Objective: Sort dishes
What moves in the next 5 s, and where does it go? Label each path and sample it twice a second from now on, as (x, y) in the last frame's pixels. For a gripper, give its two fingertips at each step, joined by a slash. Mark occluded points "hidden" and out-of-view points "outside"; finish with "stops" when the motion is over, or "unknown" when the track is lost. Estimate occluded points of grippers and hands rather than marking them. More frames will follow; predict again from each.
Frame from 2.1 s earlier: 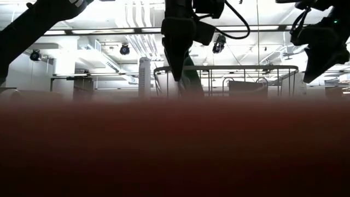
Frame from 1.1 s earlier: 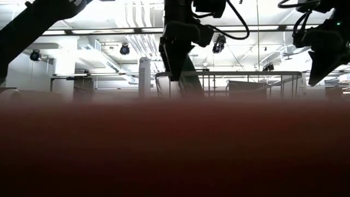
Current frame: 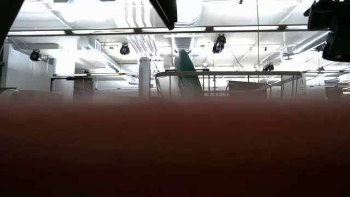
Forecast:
green flower-patterned plate: hidden hidden hidden hidden hidden hidden (289, 103) (283, 74) (265, 40) (199, 16) (130, 47)
left gripper: (173, 28)/(170, 30) (205, 39)/(201, 40) (224, 98)/(219, 95) (223, 106)/(218, 103) (229, 116)/(224, 113) (236, 126)/(230, 122) (241, 128)/(235, 124) (235, 89)/(230, 86) (214, 25)/(209, 27) outside outside
right gripper: (349, 88)/(349, 85) (349, 103)/(348, 98) (349, 114)/(349, 108) (348, 120)/(345, 115) (339, 116)/(334, 114) (330, 112)/(323, 113) (317, 102)/(311, 105) (293, 66)/(298, 67) (274, 31)/(280, 29) (222, 12)/(229, 12) (162, 29)/(167, 30)

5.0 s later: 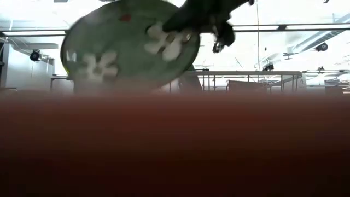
green flower-patterned plate: (130, 47) (93, 73) (86, 96) (98, 104) (112, 114) hidden hidden hidden hidden hidden hidden
right gripper: (162, 29)/(167, 30) (129, 55)/(135, 56) (121, 77)/(127, 78) (123, 92)/(129, 92) (129, 100)/(135, 101) (127, 105)/(135, 105) (134, 92)/(145, 92) (179, 60)/(186, 65) (245, 54)/(247, 55) (283, 79)/(282, 78) (309, 101)/(304, 97)

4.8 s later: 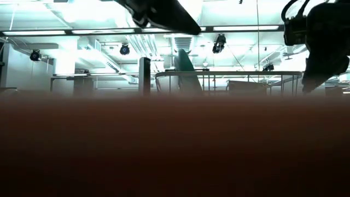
white plate: hidden hidden hidden hidden hidden hidden hidden hidden (270, 97) (267, 82) (267, 69)
pink plate: (175, 150) (175, 150) (175, 150) (175, 150) (175, 150) (175, 150) (175, 150) (175, 151) (175, 160) (175, 156) (175, 152)
left gripper: (201, 31)/(197, 34) (218, 79)/(213, 81) (218, 106)/(213, 106) (212, 110)/(207, 109) (209, 115)/(204, 114) (212, 121)/(208, 119) (224, 127)/(219, 124) (239, 126)/(232, 124) (249, 76)/(235, 82) (240, 34)/(227, 38) (234, 0)/(221, 5)
right gripper: (306, 94)/(302, 91) (317, 110)/(309, 105) (323, 120)/(312, 114) (319, 126)/(308, 120) (316, 130)/(305, 125) (312, 131)/(302, 127) (301, 128)/(294, 125) (288, 118)/(286, 119) (284, 92)/(288, 93) (280, 68)/(284, 69) (277, 48)/(282, 49)

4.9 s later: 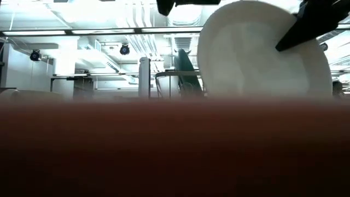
white plate: (265, 70) (274, 63) (275, 60) (267, 47) (257, 23) (239, 5) (217, 0) (206, 12) (202, 35) (205, 43) (210, 48)
left gripper: (232, 0)/(220, 3) (241, 0)/(226, 11) (250, 7)/(232, 28) (246, 22)/(234, 32) (237, 11)/(230, 13) outside outside (202, 4)/(192, 5) (201, 25)/(192, 26) (205, 34)/(198, 35) (211, 40)/(204, 40)
right gripper: (276, 49)/(281, 50) (282, 41)/(286, 42) (282, 37)/(286, 38) (272, 18)/(276, 21) (275, 5)/(271, 13) (281, 13)/(277, 20) (286, 34)/(288, 37) (290, 43)/(293, 46) (291, 44)/(294, 47) (292, 46)/(295, 49) (292, 47)/(295, 50)

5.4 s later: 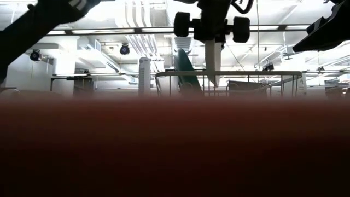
white plate: (214, 52) (213, 69) (212, 72) (211, 72) (211, 72) (211, 72) (213, 70) (211, 67) (213, 70) (213, 74) (213, 77)
left gripper: (215, 44)/(209, 44) (215, 56)/(208, 56) (212, 61)/(205, 61) (211, 63)/(203, 64) (211, 65)/(203, 65) (211, 67)/(203, 67) (212, 67)/(203, 68) (210, 62)/(201, 62) (211, 67)/(203, 67) (213, 71)/(204, 71) (213, 73)/(206, 73)

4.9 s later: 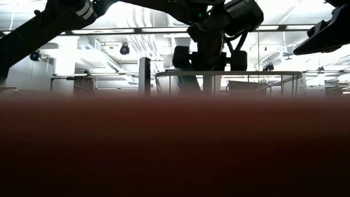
left gripper: (213, 73)/(206, 73) (213, 73)/(206, 73) (213, 69)/(205, 69) (212, 63)/(203, 64) (214, 67)/(203, 66) (219, 70)/(205, 70) (221, 71)/(203, 72) (224, 72)/(201, 73) (226, 73)/(200, 73) (226, 73)/(203, 71) (227, 72)/(207, 69)
right gripper: (293, 51)/(296, 55) (293, 52)/(296, 55) (290, 38)/(293, 41) (287, 16)/(290, 19) (282, 2)/(285, 2) (281, 0)/(283, 0) stops

